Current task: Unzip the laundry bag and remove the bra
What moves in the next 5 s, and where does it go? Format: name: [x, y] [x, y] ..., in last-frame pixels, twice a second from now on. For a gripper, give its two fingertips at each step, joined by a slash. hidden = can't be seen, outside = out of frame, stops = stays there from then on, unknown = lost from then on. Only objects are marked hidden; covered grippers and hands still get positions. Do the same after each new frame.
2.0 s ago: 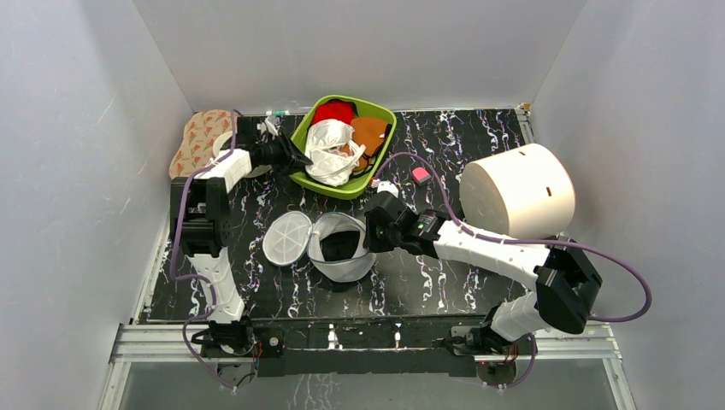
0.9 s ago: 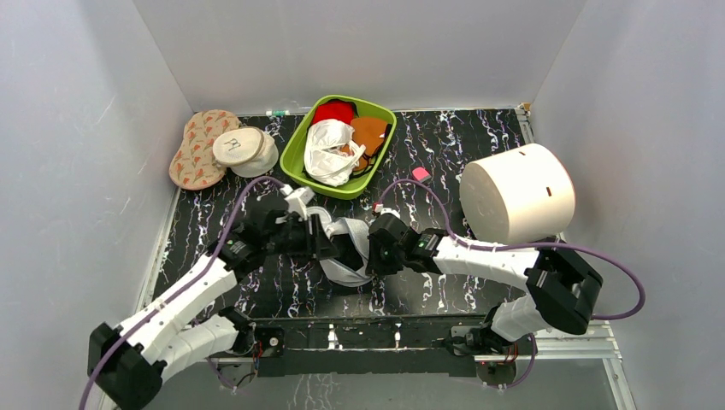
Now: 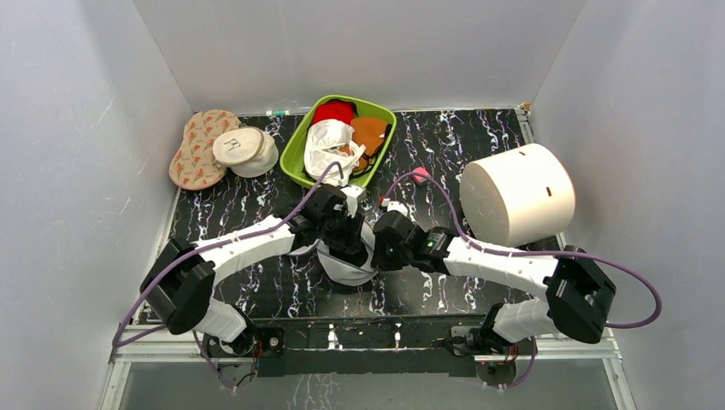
black bra: [349, 251] [356, 244] [358, 236] [358, 233] [358, 244] [355, 246] [344, 234] [324, 214] [334, 190] [332, 151] [348, 121]
robot's left gripper: [351, 243]/[360, 247] [361, 241]/[369, 250] [361, 225]/[372, 240] [360, 231]/[367, 239] [356, 235]/[356, 235] [354, 233]/[354, 233] [332, 213]/[332, 213] [312, 177]/[312, 177] [319, 143]/[319, 143] [324, 109]/[324, 109] [342, 70]/[342, 70]
robot's right gripper: [372, 265]/[372, 265] [384, 245]/[384, 245] [382, 240]/[382, 240] [382, 243]/[382, 243] [381, 243]/[381, 243] [381, 242]/[381, 242] [386, 236]/[386, 236] [386, 239]/[386, 239] stops

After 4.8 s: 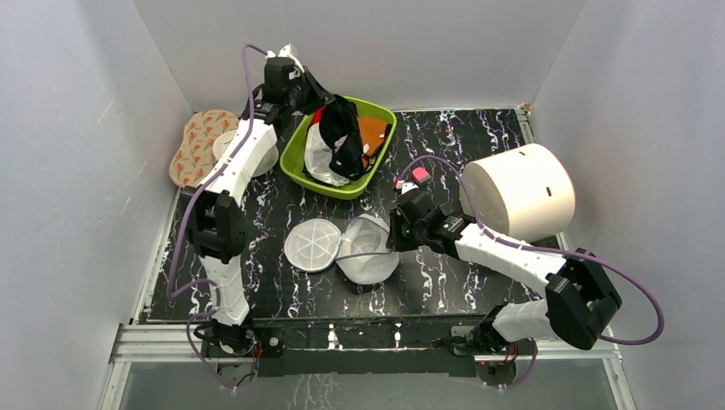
white mesh laundry bag: [344, 249] [344, 249] [344, 250] [344, 250] [344, 250] [344, 250] [344, 250] [344, 250] [344, 251] [338, 246] [327, 235]
black bra: [342, 137] [357, 97] [356, 126] [356, 144] stops
robot's left gripper: [332, 98]/[332, 98] [342, 75]/[342, 75] [331, 170]/[331, 170] [324, 157]/[334, 149] [292, 211]/[314, 208] [266, 241]/[282, 233] [278, 252]/[289, 250] [282, 249]/[289, 249] [289, 250]/[290, 250] [273, 217]/[273, 217] [280, 197]/[280, 197]
robot's right gripper: [388, 244]/[388, 244] [387, 245]/[387, 245] [384, 246]/[384, 246] [384, 248]/[384, 248] [384, 248]/[384, 248] [382, 250]/[382, 250] [382, 250]/[382, 250] [382, 250]/[382, 250] [382, 250]/[382, 250] [377, 248]/[382, 247] [372, 235]/[388, 233]

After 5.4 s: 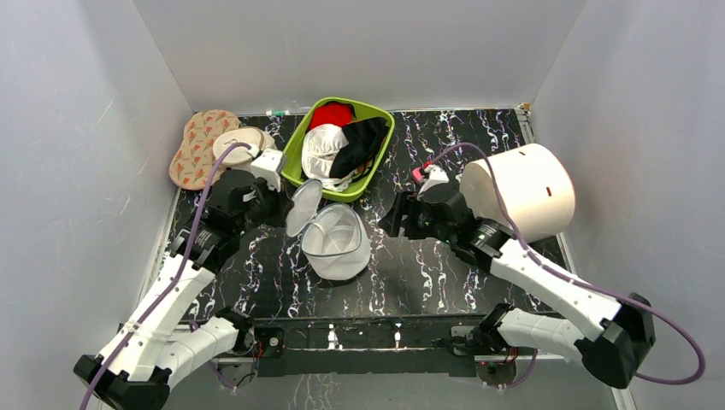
white mesh laundry bag: [331, 233] [343, 246] [361, 263] [361, 264] [347, 249] [346, 252] [322, 248] [254, 246] [226, 252] stops
robot's left gripper: [293, 202]/[293, 202] [338, 234]/[338, 234] [365, 261]/[365, 261] [370, 286]/[370, 286] [375, 275]/[384, 285] [370, 252]/[393, 275] [362, 246]/[386, 263] [298, 239]/[325, 244] [214, 242]/[242, 225] [208, 221]/[237, 202] [263, 137]/[299, 139]
robot's right gripper: [380, 224]/[398, 224] [393, 207]/[420, 209] [396, 204]/[425, 207] [399, 206]/[427, 209] [404, 207]/[432, 210] [405, 206]/[434, 209] [407, 206]/[436, 210] [407, 208]/[437, 211] [410, 208]/[439, 212] [403, 201]/[435, 202] [401, 156]/[439, 156]

